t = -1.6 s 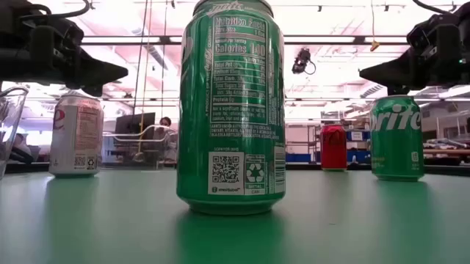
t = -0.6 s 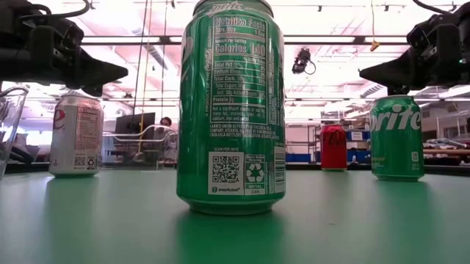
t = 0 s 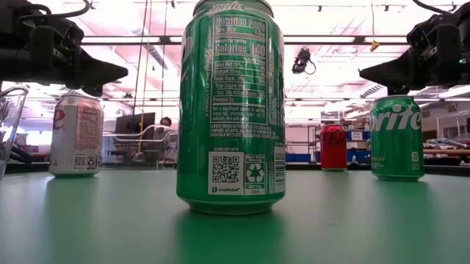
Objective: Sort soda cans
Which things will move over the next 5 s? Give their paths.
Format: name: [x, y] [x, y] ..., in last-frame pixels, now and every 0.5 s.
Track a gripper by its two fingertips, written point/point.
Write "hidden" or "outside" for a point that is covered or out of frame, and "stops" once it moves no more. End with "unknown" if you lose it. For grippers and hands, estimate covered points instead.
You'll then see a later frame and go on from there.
robot's right gripper: [361, 74]/[361, 75] [361, 74]/[361, 75] [361, 62]/[361, 62] outside outside outside/[380, 1] outside/[462, 28] outside outside outside outside

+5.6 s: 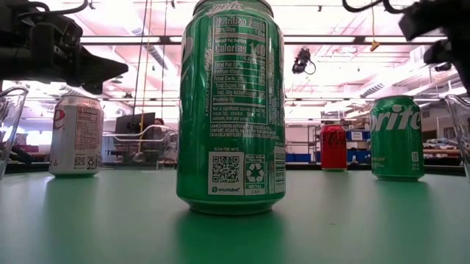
green Sprite can: [397, 138] [397, 138] [394, 138] [387, 137] [385, 138] [386, 124] [387, 106] [401, 18] hidden hidden hidden
robot's right gripper: outside [392, 80]/[397, 91] [384, 104]/[383, 113] [379, 101]/[378, 110] [378, 94]/[376, 106] [382, 119]/[376, 125] [387, 102]/[381, 109] outside outside outside outside

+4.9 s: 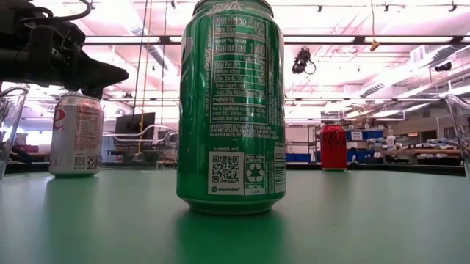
robot's left gripper: [128, 77]/[126, 75] [128, 77]/[126, 75] [128, 77]/[126, 75] [127, 74]/[124, 72] [121, 28]/[118, 25] [128, 34]/[126, 32] [148, 47]/[148, 47] [147, 50]/[147, 50] [110, 63]/[110, 57] [79, 97]/[81, 84] [75, 101]/[76, 89]
robot's right gripper: outside outside outside outside outside outside/[387, 39] [288, 87]/[287, 91] [260, 99]/[260, 101] [256, 93]/[256, 97] [261, 97]/[260, 101] [261, 97]/[260, 101]

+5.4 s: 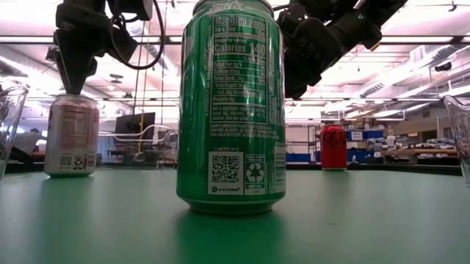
silver Diet Coke can: [72, 136] [72, 136] [79, 133] [87, 129] [97, 121] [108, 117] [121, 129] [115, 142] stops
robot's left gripper: [74, 102]/[76, 91] [72, 105]/[74, 94] [77, 122]/[79, 114] [87, 115]/[93, 110] [110, 89]/[125, 89] [102, 107]/[117, 110] [109, 121]/[126, 123] [103, 132]/[123, 133] [102, 136]/[126, 136] [100, 135]/[122, 136] [94, 120]/[115, 120]

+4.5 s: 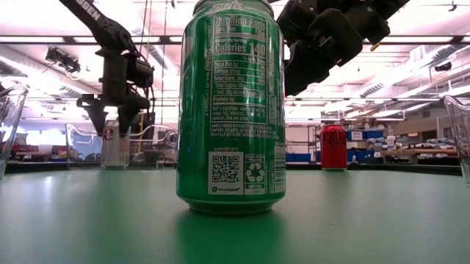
robot's left gripper: [100, 135]/[122, 136] [94, 120]/[115, 120] [133, 67]/[150, 57] [161, 58]/[172, 41] [187, 34]/[187, 29] [181, 36]/[181, 36] [198, 60]/[193, 53] [204, 110]/[199, 98] [209, 124]/[206, 111] [222, 136]/[220, 123] [227, 135]/[225, 121]
robot's right gripper: [268, 95]/[264, 99] [268, 95]/[264, 99] [261, 91]/[259, 94] [245, 78]/[244, 79] [243, 82]/[244, 84] [239, 69]/[241, 80] [256, 72]/[257, 91] [263, 101]/[264, 105] [266, 103]/[266, 111] [248, 126]/[249, 132] [249, 128]/[250, 133]

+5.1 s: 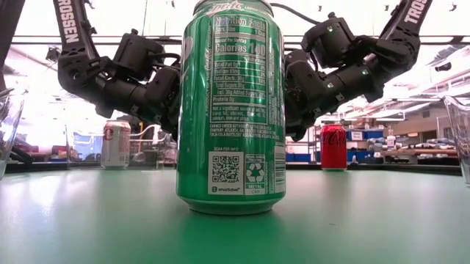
red soda can: hidden hidden hidden hidden hidden [160, 32] [82, 3] hidden hidden hidden hidden
robot's left gripper: [226, 135]/[224, 122] [224, 135]/[223, 118] [227, 130]/[225, 114] [229, 120]/[227, 105] [221, 75]/[216, 56] [180, 23]/outside outside outside outside outside outside
robot's right gripper: [249, 128]/[250, 133] [248, 126]/[248, 132] [246, 123]/[247, 129] [246, 120]/[247, 127] [246, 90]/[246, 99] [249, 90]/[249, 99] [248, 89]/[249, 98] [243, 79]/[245, 90] [232, 62]/[234, 73] stops

